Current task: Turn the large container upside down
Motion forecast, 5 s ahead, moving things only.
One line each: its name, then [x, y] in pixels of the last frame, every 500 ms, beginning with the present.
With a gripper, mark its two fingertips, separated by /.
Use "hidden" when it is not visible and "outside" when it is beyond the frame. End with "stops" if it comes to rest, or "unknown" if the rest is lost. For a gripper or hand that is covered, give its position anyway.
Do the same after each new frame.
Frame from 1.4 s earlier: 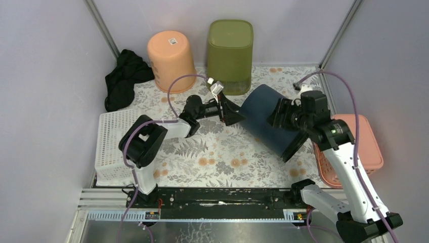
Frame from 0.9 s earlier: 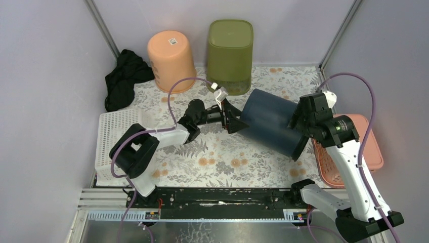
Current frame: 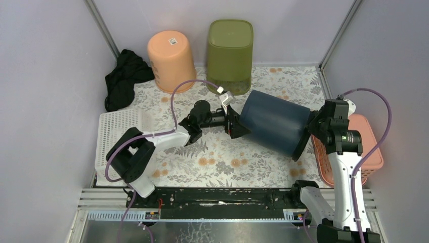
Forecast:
large dark blue bin: [276, 124] [270, 126] [264, 126] [264, 125] [266, 123] [271, 122] [283, 124] [294, 125] stops
robot's left gripper: [247, 121]/[253, 132] [248, 134]/[256, 146] [239, 134]/[252, 143] [239, 132]/[252, 141] [242, 131]/[256, 140] [245, 135]/[259, 144] [251, 150]/[264, 160] [253, 155]/[266, 166] [256, 150]/[268, 160] [250, 147]/[264, 157] [239, 144]/[254, 154]
robot's right gripper: [308, 124]/[313, 128] [301, 122]/[309, 127] [292, 118]/[305, 127] [292, 122]/[302, 128] [296, 123]/[300, 125] [300, 121]/[304, 123] [295, 100]/[297, 101] [285, 105]/[286, 106] [274, 116]/[281, 118] [278, 122]/[289, 126] [282, 141]/[294, 147]

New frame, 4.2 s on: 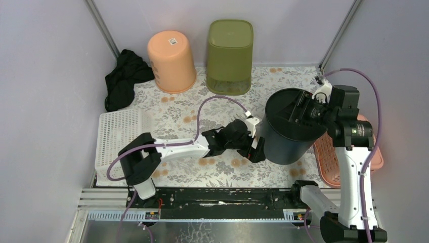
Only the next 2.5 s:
large dark blue bin: [293, 125] [293, 125] [293, 125] [293, 116] [294, 93] [297, 73]
robot's left gripper: [253, 149]/[266, 159] [243, 146]/[258, 156] [235, 143]/[249, 153] [231, 141]/[246, 151] [224, 139]/[240, 149] [213, 138]/[230, 147]
robot's right gripper: [277, 113]/[287, 117] [279, 136]/[291, 141] [285, 150]/[299, 156] [286, 140]/[300, 148] [283, 112]/[296, 122] [288, 88]/[300, 99]

